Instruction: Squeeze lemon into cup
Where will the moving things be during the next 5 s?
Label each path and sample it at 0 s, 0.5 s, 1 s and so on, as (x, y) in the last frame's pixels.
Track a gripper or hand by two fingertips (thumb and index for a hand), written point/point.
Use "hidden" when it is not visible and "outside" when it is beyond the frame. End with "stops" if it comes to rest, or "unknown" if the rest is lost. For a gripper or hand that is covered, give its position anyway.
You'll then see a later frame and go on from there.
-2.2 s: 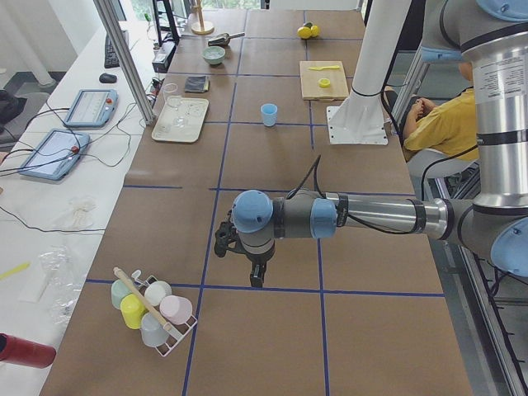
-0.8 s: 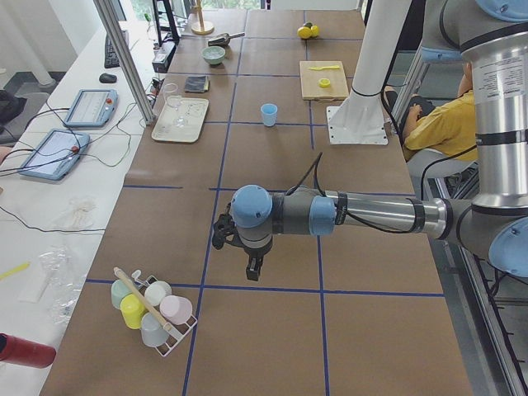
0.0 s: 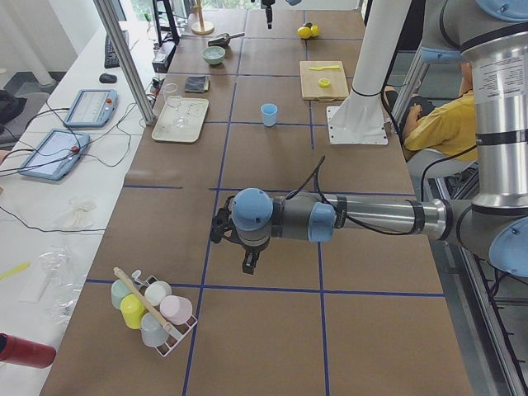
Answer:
robot's left gripper: (252, 266)/(261, 237) (245, 259)/(257, 232) (244, 259)/(256, 231) (245, 260)/(257, 232) (247, 256)/(259, 229) stops
robot's right gripper: (270, 29)/(269, 24) (282, 54)/(281, 48) (305, 64)/(303, 58) (322, 78)/(320, 71) (323, 85)/(322, 77) (322, 88)/(321, 79) stops

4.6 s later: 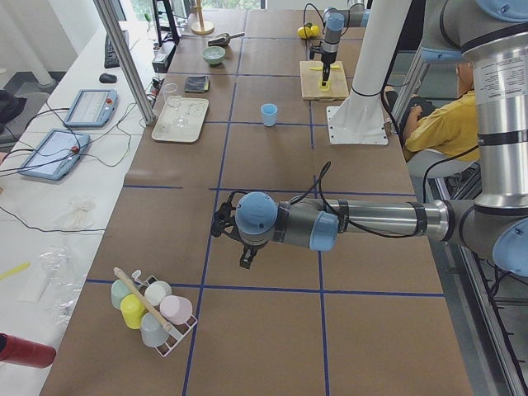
yellow lemon slice: (325, 82) (326, 80) (316, 83) (304, 87) (293, 90) (280, 97) (273, 102) (272, 104) (272, 105) hidden hidden
robot's right gripper: (323, 87)/(323, 82) (323, 85)/(323, 81) (320, 82)/(320, 78) (313, 86)/(313, 82) (291, 96)/(293, 92) (273, 104)/(275, 101) (269, 109)/(272, 104) stops

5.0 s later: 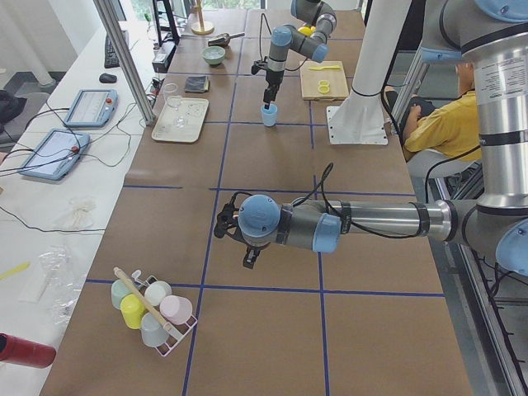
metal muddler with black tip: hidden hidden (260, 219) (260, 219) (260, 219) (260, 220) (259, 210) (256, 186) (254, 162) (255, 129) (258, 95)
robot's left gripper: (252, 259)/(263, 231) (246, 245)/(258, 219) (243, 232)/(250, 208) (239, 228)/(242, 208) (241, 226)/(245, 209) (245, 227)/(247, 214) (247, 225)/(248, 219) (245, 212)/(247, 206) (240, 166)/(241, 160) (238, 117)/(240, 111) (245, 89)/(247, 83)
robot's right gripper: (267, 111)/(272, 103) (268, 92)/(274, 85) (268, 77)/(271, 69) (269, 69)/(270, 61) (270, 69)/(271, 61) (270, 69)/(271, 61) (270, 68)/(271, 60) (270, 66)/(271, 59) (269, 64)/(271, 58) (268, 63)/(270, 56) (266, 61)/(268, 54)

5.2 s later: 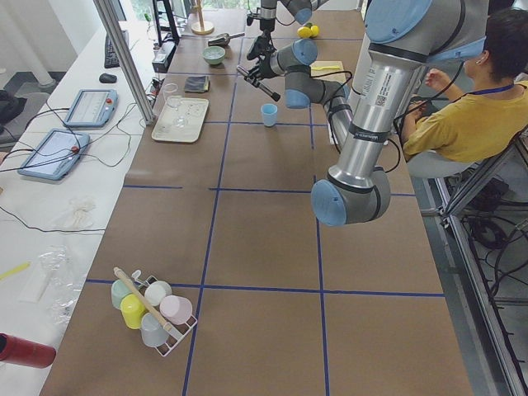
metal muddler with black tip: (258, 83) (259, 85) (259, 87) (258, 94) (260, 98) (263, 101) (262, 89) (260, 76) (262, 91) (262, 119) (260, 148)
hand on the right: (429, 82)/(428, 74) (430, 81)/(429, 73) (431, 79)/(430, 72) (426, 98)/(424, 92) (423, 107)/(419, 101) (422, 106)/(417, 100) (422, 104)/(416, 99) (422, 103)/(415, 98) (422, 103)/(416, 99) outside outside
robot's left gripper: (246, 81)/(248, 75) (249, 77)/(252, 72) (251, 82)/(254, 77) (250, 88)/(252, 84) (252, 97)/(255, 92) (255, 98)/(258, 94) (256, 92)/(259, 88) (253, 70)/(256, 66) (252, 79)/(256, 75) (255, 123)/(259, 119) (253, 170)/(256, 166)
robot's right gripper: (264, 59)/(267, 52) (263, 54)/(265, 48) (262, 49)/(265, 43) stops

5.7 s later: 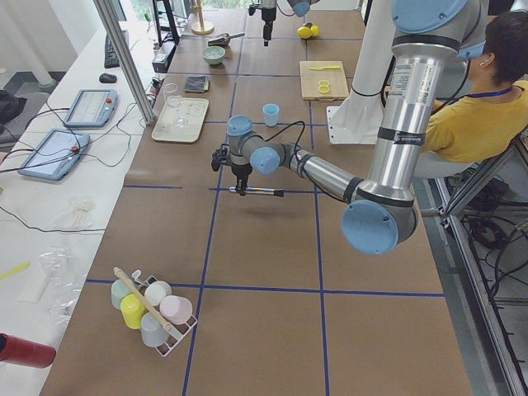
metal muddler with black tip: (257, 191) (261, 200) (263, 205) (264, 206) (264, 208) stops
robot's left gripper: (243, 196)/(244, 191) (247, 206)/(248, 201) (251, 213)/(252, 208) (251, 214)/(251, 209) (251, 215)/(252, 209) (251, 216)/(252, 210) (251, 216)/(252, 209) (247, 209)/(250, 195) (226, 205)/(233, 185) (215, 238)/(228, 215) (221, 269)/(236, 243)
robot's right gripper: (266, 48)/(269, 42) (267, 48)/(269, 42) (267, 48)/(269, 42) (267, 47)/(269, 42) (267, 48)/(270, 42) (267, 48)/(270, 42) (267, 48)/(270, 42) (266, 46)/(269, 40) (260, 34)/(261, 28) (260, 21)/(259, 14) (264, 14)/(262, 7)

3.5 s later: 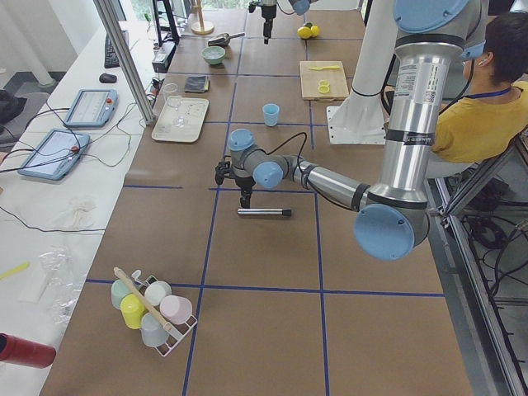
robot's left gripper: (247, 209)/(250, 196) (226, 204)/(233, 184) (216, 237)/(228, 215) (221, 269)/(235, 243) (232, 274)/(244, 246) (235, 275)/(244, 246) (235, 271)/(245, 243) (235, 268)/(245, 240) (237, 269)/(247, 240) stops
robot's right gripper: (267, 46)/(269, 40) (260, 34)/(261, 28) (260, 21)/(259, 15) (264, 14)/(262, 7) stops

